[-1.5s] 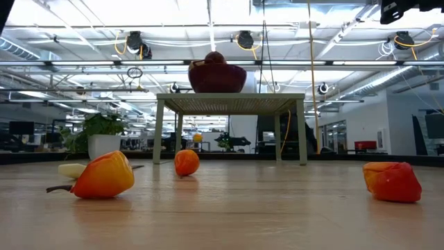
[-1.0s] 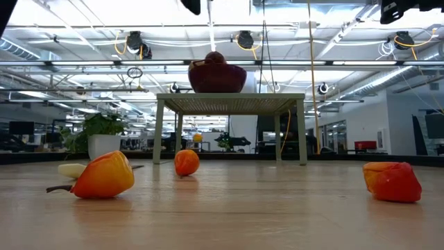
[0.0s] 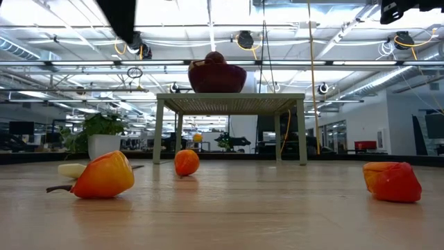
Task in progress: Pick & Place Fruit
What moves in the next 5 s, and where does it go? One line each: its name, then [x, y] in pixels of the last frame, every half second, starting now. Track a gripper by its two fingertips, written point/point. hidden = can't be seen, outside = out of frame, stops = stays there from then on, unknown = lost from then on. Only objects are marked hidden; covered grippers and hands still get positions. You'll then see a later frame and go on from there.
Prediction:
yellow-orange pepper with stem: [103, 175] [103, 175] [103, 175] [103, 175] [103, 175] [103, 175] [104, 175] [114, 169] [151, 112] [184, 38] hidden
robot's left gripper: [127, 41]/outside [100, 75]/[102, 41] [100, 113]/[89, 112] [123, 109]/[107, 108] [114, 154]/[102, 169] [111, 174]/[95, 197] [123, 174]/[118, 191] [131, 179]/[131, 184] [159, 131]/[164, 128] [205, 7]/outside outside

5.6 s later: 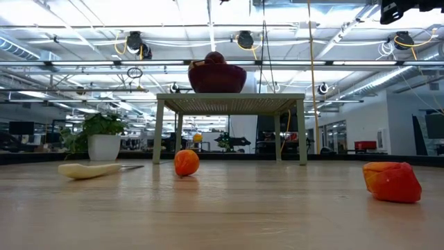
yellow-orange pepper with stem: hidden [223, 22] [217, 41] [216, 51] [216, 57] hidden hidden hidden hidden hidden hidden
robot's left gripper: outside [226, 26]/[232, 20] [220, 44]/[225, 40] [219, 55]/[223, 53] [221, 61]/[225, 58] [220, 61]/[224, 59] [219, 62]/[222, 61] [218, 62]/[224, 60] [221, 42]/[229, 39] [231, 13]/[240, 4] outside

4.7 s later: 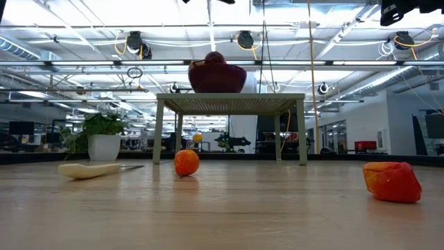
robot's left gripper: [234, 1]/outside outside [250, 14]/outside [216, 77]/[246, 62] [205, 89]/[235, 77] [176, 123]/[206, 118] [167, 135]/[204, 132] [172, 150]/[215, 146] [167, 165]/[211, 164] [174, 165]/[203, 164] [182, 164]/[192, 164]
robot's right gripper: outside outside outside outside outside outside [382, 12]/[381, 12] stops

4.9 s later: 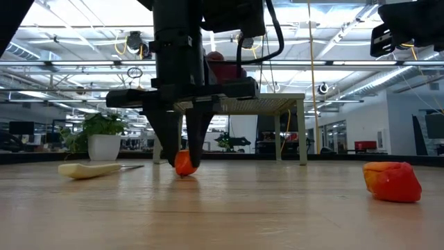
small red-orange pepper: [186, 162] [190, 164] [236, 119] [239, 26] [221, 18] [213, 33] [211, 39] [210, 40] [211, 52] hidden hidden
robot's left gripper: [180, 164]/[193, 164] [182, 165]/[189, 165] [234, 134]/[241, 132] [246, 17]/[251, 13] [214, 14]/[218, 13] [212, 37]/[216, 37] [215, 40]/[218, 39] [209, 41]/[212, 39] [212, 52]/[215, 50] [215, 60]/[218, 59] [214, 61]/[218, 59]

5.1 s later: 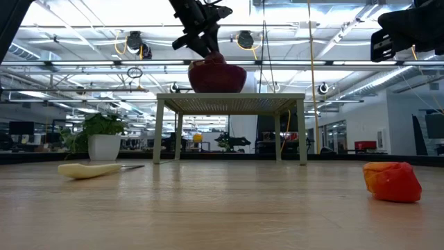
robot's left gripper: [214, 61]/[219, 58] [212, 62]/[222, 57] [214, 35]/[223, 27] [219, 6]/outside outside outside outside [174, 11]/[174, 10] [126, 23]/[126, 23] [99, 31]/[99, 31] [85, 39]/[85, 38]
robot's right gripper: [381, 20]/[381, 20] [381, 20]/[381, 20] [381, 19]/[381, 19] [381, 19]/[381, 20] [381, 18]/[381, 18] [381, 18]/[381, 19] [387, 6]/[386, 6] outside outside outside outside

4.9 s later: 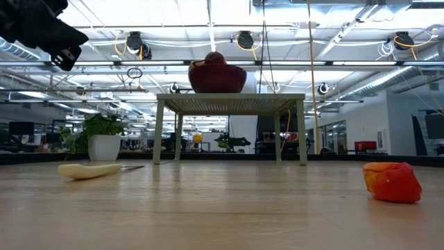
robot's left gripper: [87, 39]/[87, 38] [78, 48]/[77, 47] stops
robot's right gripper: outside outside [338, 41]/[338, 41] [367, 59]/[366, 61] [375, 50]/[354, 82] [387, 61]/[364, 99] [341, 8]/[325, 65] outside/[350, 56] [388, 102]/[378, 125] [377, 122]/[362, 134] [376, 138]/[361, 145]

